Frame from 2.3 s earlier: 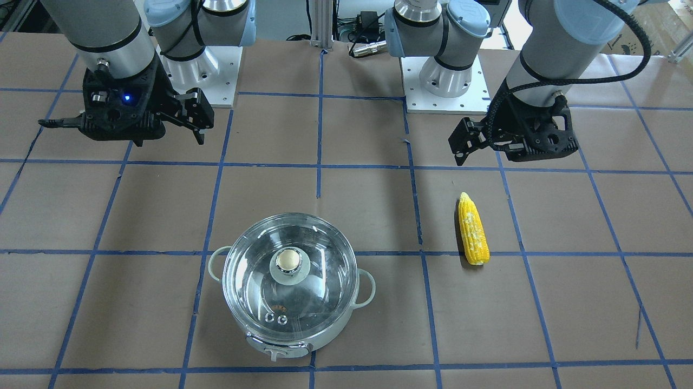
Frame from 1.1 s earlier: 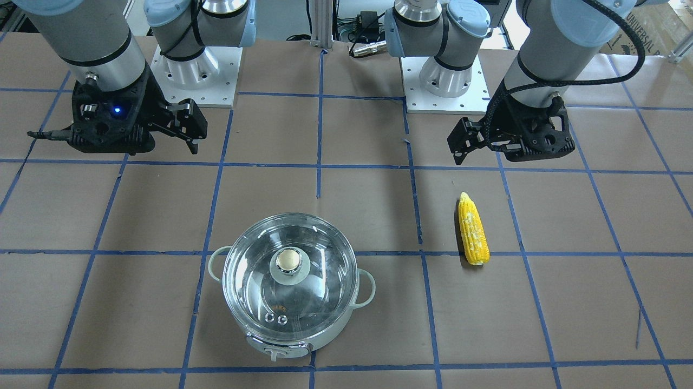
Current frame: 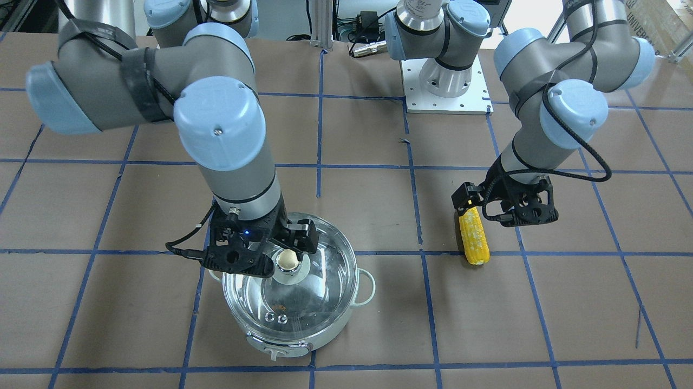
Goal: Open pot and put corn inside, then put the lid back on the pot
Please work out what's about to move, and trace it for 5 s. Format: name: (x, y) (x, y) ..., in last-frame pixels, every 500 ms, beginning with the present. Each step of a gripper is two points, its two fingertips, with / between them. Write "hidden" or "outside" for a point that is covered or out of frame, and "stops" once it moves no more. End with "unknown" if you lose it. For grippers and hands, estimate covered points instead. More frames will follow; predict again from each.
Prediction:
glass pot lid: (290, 272) (290, 272) (290, 272) (291, 274) (287, 277) (241, 282) (194, 286) (138, 283) (83, 281) (69, 280) (69, 280)
yellow corn cob: (472, 229) (472, 229) (472, 229) (473, 229) (476, 228) (489, 218) (500, 208) (502, 201) (505, 194) (486, 187) (459, 180)
robot's left gripper: (501, 206)/(461, 209) (492, 232)/(454, 235) (490, 239)/(454, 241) (495, 241)/(461, 242) (490, 242)/(471, 243) (497, 233)/(489, 234) (517, 223)/(508, 225) (522, 215)/(513, 217) (521, 212)/(511, 213) (519, 207)/(510, 209) (502, 201)/(492, 203)
robot's right gripper: (296, 255)/(245, 248) (303, 272)/(254, 262) (316, 270)/(269, 261) (308, 272)/(278, 267) (306, 272)/(280, 268) (285, 270)/(256, 266) (185, 282)/(153, 279) (84, 286)/(52, 286) (75, 275)/(46, 274) stops

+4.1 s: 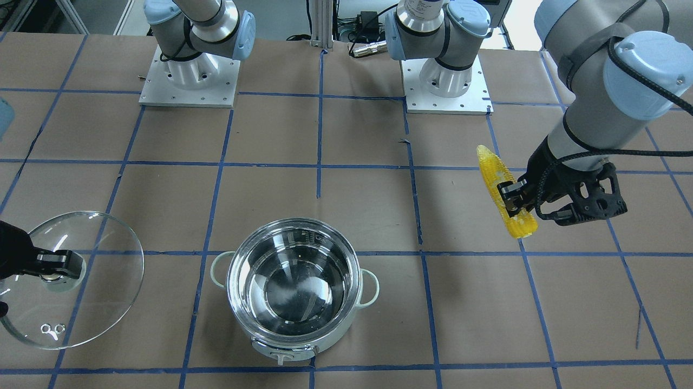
glass pot lid: (68, 280) (69, 280) (69, 280) (70, 280) (70, 281) (70, 281) (69, 281) (92, 270) (149, 265) (211, 262) (257, 261)
yellow corn cob: (506, 192) (479, 185) (453, 179) (403, 209) (348, 248) (295, 285) stops
robot's left gripper: (520, 210)/(511, 212) (518, 208)/(509, 210) (482, 198)/(473, 200) (377, 219)/(366, 221) (310, 288)/(299, 289) (300, 295)/(289, 296) (321, 289)/(272, 291) (344, 290)/(289, 294) (395, 285)/(338, 291) (473, 287)/(412, 287) (550, 302)/(492, 303)
robot's right gripper: (75, 274)/(46, 274) (75, 274)/(46, 273) (76, 274)/(47, 274) (76, 274)/(47, 274) (76, 275)/(47, 274) (76, 275)/(48, 274) (74, 275)/(45, 274) (91, 261)/(59, 261) (162, 249)/(131, 247) (220, 241)/(190, 239) (287, 255)/(259, 252)

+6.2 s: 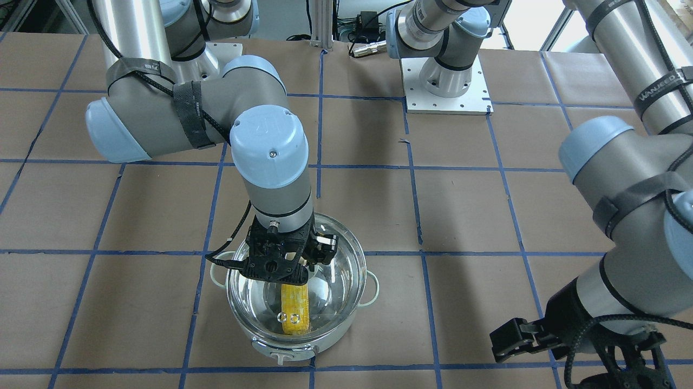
robot's left gripper: (553, 352)/(499, 355) (566, 251)/(508, 252) (548, 166)/(494, 167) (539, 158)/(485, 158) (559, 162)/(502, 162) (561, 191)/(506, 193) (566, 229)/(512, 231) (571, 166)/(513, 166) (562, 102)/(505, 102) (526, 100)/(475, 96) (530, 120)/(480, 115)
robot's right gripper: (311, 267)/(284, 264) (309, 268)/(283, 265) (309, 269)/(283, 266) (306, 271)/(280, 267) (306, 272)/(280, 268) (309, 274)/(278, 269) (319, 276)/(270, 269) (315, 305)/(265, 298) (297, 308)/(280, 306) (305, 307)/(283, 305) (283, 271)/(238, 271)

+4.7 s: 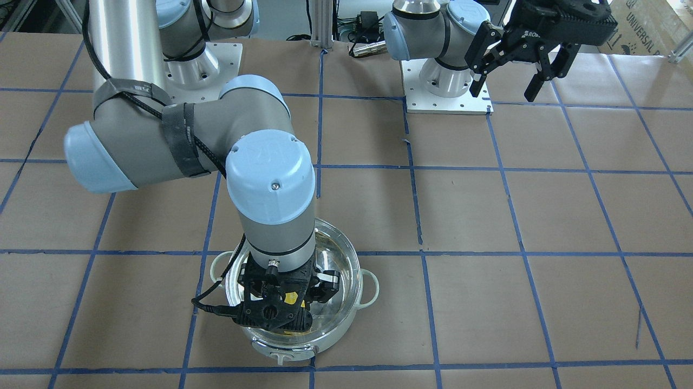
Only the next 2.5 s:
robot's left gripper: (524, 105)/(474, 100) (532, 132)/(481, 127) (530, 179)/(481, 175) (531, 197)/(481, 192) (535, 207)/(486, 203) (529, 211)/(481, 209)
robot's right gripper: (303, 300)/(273, 297) (264, 243)/(205, 247) (212, 186)/(153, 192) (207, 168)/(152, 174) (202, 159)/(145, 164) (199, 159)/(141, 164)

